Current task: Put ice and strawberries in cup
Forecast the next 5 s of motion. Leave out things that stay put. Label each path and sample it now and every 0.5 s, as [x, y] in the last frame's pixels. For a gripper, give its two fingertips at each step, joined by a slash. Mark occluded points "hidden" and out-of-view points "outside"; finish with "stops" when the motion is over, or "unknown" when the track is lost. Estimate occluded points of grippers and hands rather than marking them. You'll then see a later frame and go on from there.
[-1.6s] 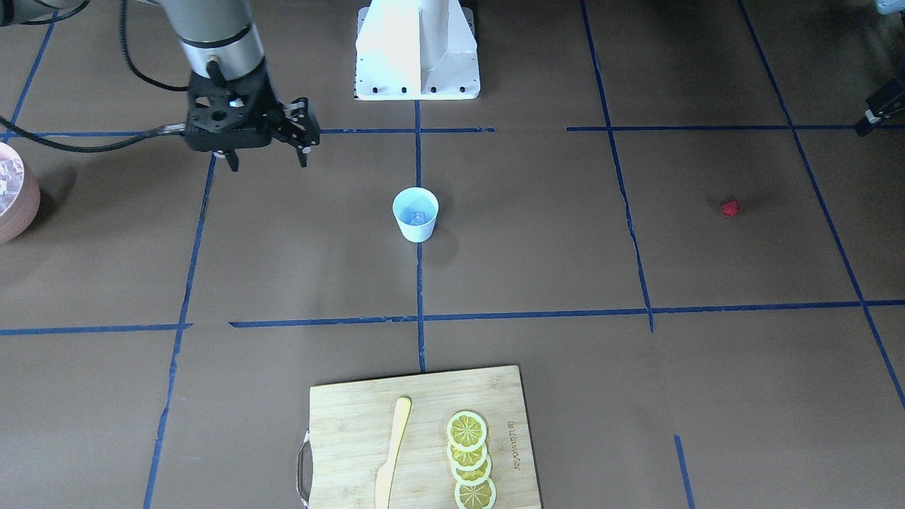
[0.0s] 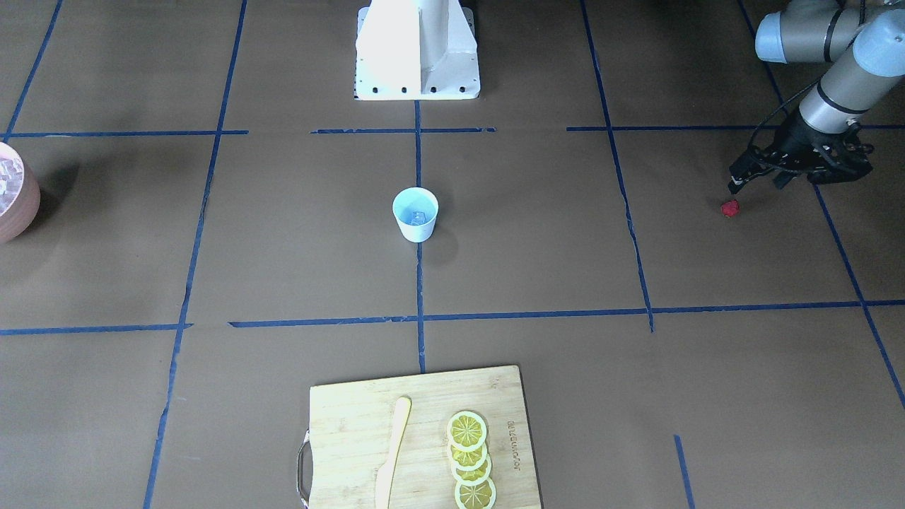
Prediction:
red strawberry: [730, 208] [730, 208] [730, 208] [730, 208] [732, 209] [721, 206] [686, 208] [660, 212] hidden hidden hidden
robot's left gripper: [769, 195]/[727, 199] [760, 205]/[718, 209] [754, 206]/[712, 210] [749, 206]/[712, 210] [746, 206]/[717, 210] [731, 206]/[717, 208] [688, 207]/[674, 209] [583, 199]/[567, 202] [504, 202]/[488, 205] [428, 201]/[411, 204] [416, 194]/[400, 197]

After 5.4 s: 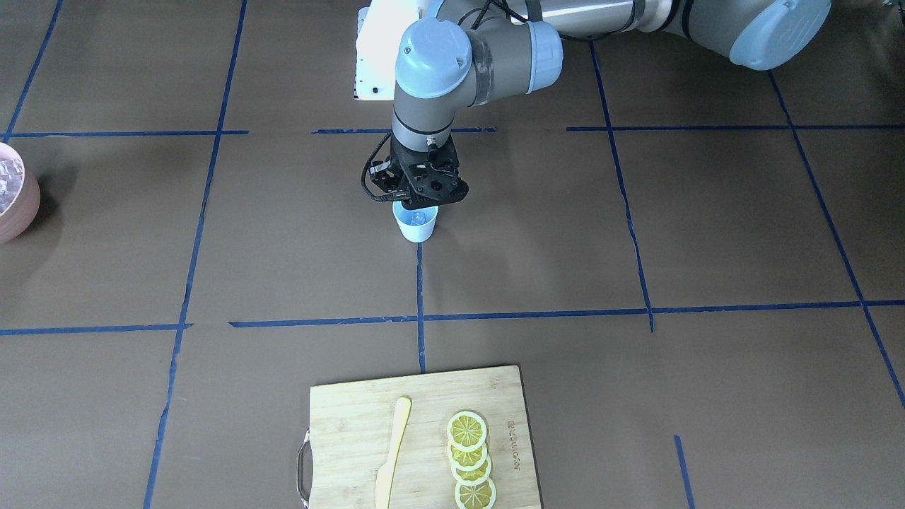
robot's left gripper: [417, 194]/[401, 197] [422, 200]/[406, 203] [435, 201]/[403, 206] [465, 209]/[414, 218] [582, 236]/[527, 239] [755, 243]/[694, 238] outside/[853, 211] outside outside outside outside

